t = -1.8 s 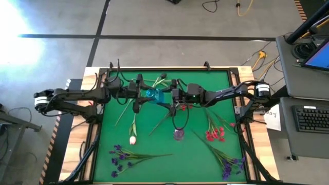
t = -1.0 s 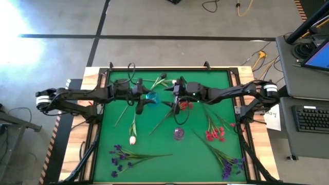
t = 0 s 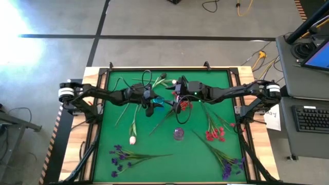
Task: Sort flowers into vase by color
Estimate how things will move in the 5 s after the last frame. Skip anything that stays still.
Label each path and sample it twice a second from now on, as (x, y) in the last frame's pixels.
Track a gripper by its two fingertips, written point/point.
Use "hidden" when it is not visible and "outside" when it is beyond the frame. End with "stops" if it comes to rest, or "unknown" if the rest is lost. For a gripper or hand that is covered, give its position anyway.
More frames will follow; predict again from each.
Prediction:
black tulip: (153, 88) (153, 88) (153, 88) (153, 88) (153, 88) (153, 88) (151, 88) (151, 87) (152, 85) (152, 82) (153, 71)
robot's left gripper: (162, 99)/(163, 104) (162, 97)/(163, 104) (158, 94)/(159, 103) (142, 77)/(146, 85) (147, 83)/(150, 89) (148, 86)/(151, 91) (149, 88)/(150, 90) (149, 88)/(149, 88) (149, 84)/(149, 84) (149, 81)/(149, 81) (148, 73)/(148, 73)

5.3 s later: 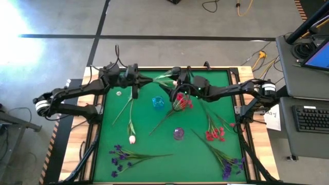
black tulip: (160, 78) (162, 78) (163, 78) (161, 79) (160, 78) (161, 78) (160, 81) (158, 84) (153, 85) (148, 85) (146, 86)
robot's left gripper: (152, 80)/(152, 80) (155, 83)/(155, 83) (155, 83)/(155, 84) (147, 87)/(148, 93) (140, 83)/(142, 88) (141, 83)/(143, 89) (141, 83)/(143, 88) (141, 83)/(143, 88) (140, 84)/(143, 89) (135, 87)/(138, 91) (129, 92)/(133, 96)
robot's right gripper: (159, 85)/(164, 75) (156, 81)/(160, 72) (156, 77)/(157, 76) (155, 80)/(156, 80) (155, 78)/(155, 78) (157, 79)/(157, 78) (157, 82)/(157, 81) (155, 88)/(155, 85) (158, 93)/(160, 86) (165, 95)/(168, 88) (175, 97)/(178, 90)

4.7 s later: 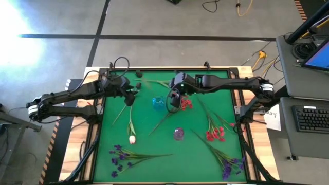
purple flower bunch: (223, 158) (223, 158) (223, 158) (223, 158) (223, 158) (223, 158) (223, 158) (223, 158) (223, 161) (220, 155) (214, 147)
robot's left gripper: (134, 88)/(137, 92) (125, 94)/(128, 98) (123, 94)/(126, 97) (128, 103)/(131, 108) (137, 113)/(137, 120) (142, 126)/(141, 133) (148, 137)/(146, 145) (153, 137)/(152, 145) (155, 138)/(154, 146) (160, 138)/(159, 147) (167, 125)/(167, 133)
robot's right gripper: (169, 95)/(172, 88) (179, 99)/(182, 92) (194, 108)/(198, 100) (201, 120)/(206, 111) (199, 138)/(203, 131) (210, 156)/(215, 150) (217, 159)/(223, 151) (216, 155)/(219, 151) (218, 158)/(218, 158) (222, 156)/(223, 155) (209, 142)/(209, 141)

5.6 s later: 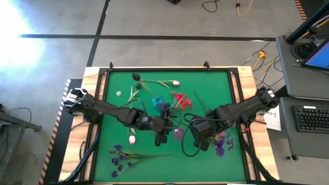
purple flower bunch: (208, 137) (208, 137) (204, 133) (193, 124) (182, 110) (177, 115) (180, 104) (182, 99) (184, 98) (184, 98) (179, 93)
robot's left gripper: (177, 118)/(177, 125) (180, 121)/(179, 122) (176, 123)/(176, 123) (165, 121)/(165, 121) (151, 116)/(151, 116) (148, 118)/(148, 118) (155, 112)/(155, 112) (159, 108)/(159, 108) (163, 109)/(163, 109) (163, 109)/(163, 111) (155, 108)/(156, 115)
robot's right gripper: (202, 134)/(202, 134) (202, 134)/(202, 133) (201, 134)/(203, 127) (196, 113)/(198, 101) (200, 104)/(202, 92) (197, 112)/(199, 101) (169, 118)/(171, 107) (161, 110)/(162, 99) (161, 109)/(161, 100) (161, 106)/(161, 105) (163, 95)/(163, 95)

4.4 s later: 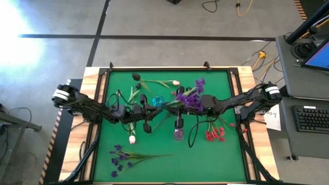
purple flower bunch: (185, 99) (180, 94) (176, 87) (172, 86) (172, 87) (165, 91) (163, 94) stops
robot's left gripper: (163, 109)/(163, 110) (157, 109)/(158, 115) (151, 106)/(153, 112) (151, 105)/(153, 111) (151, 104)/(153, 111) (150, 105)/(152, 111) (146, 107)/(148, 112) (143, 107)/(146, 113) (136, 112)/(140, 116) (133, 115)/(137, 118) (133, 114)/(136, 118)
robot's right gripper: (161, 106)/(161, 105) (163, 98)/(163, 98) (163, 89)/(163, 89) (161, 92)/(161, 92) (160, 94)/(161, 93) (161, 98)/(164, 92) (166, 100)/(169, 93) (171, 103)/(174, 96) (172, 103)/(176, 96) (179, 105)/(183, 99) (193, 108)/(197, 102)

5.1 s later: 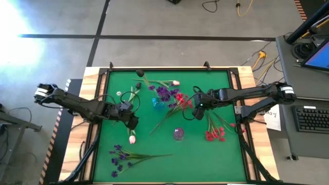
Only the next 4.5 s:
red flower bunch: (175, 108) (175, 108) (175, 108) (176, 108) (178, 111) (181, 115) (179, 110) (180, 111) (180, 124) (186, 127)
robot's left gripper: (135, 114)/(139, 118) (158, 117)/(159, 123) (161, 117)/(163, 123) (161, 119)/(163, 124) (162, 121)/(162, 122) (161, 120)/(161, 120) (157, 116)/(157, 116) (155, 117)/(155, 117) (154, 124)/(154, 124) (158, 122)/(158, 122)
robot's right gripper: (196, 109)/(201, 103) (194, 109)/(199, 103) (191, 110)/(195, 104) (190, 109)/(194, 104) (190, 109)/(194, 104) (190, 110)/(194, 104) (190, 110)/(193, 103) (193, 104)/(196, 96) (198, 107)/(199, 99) (184, 117)/(183, 107)

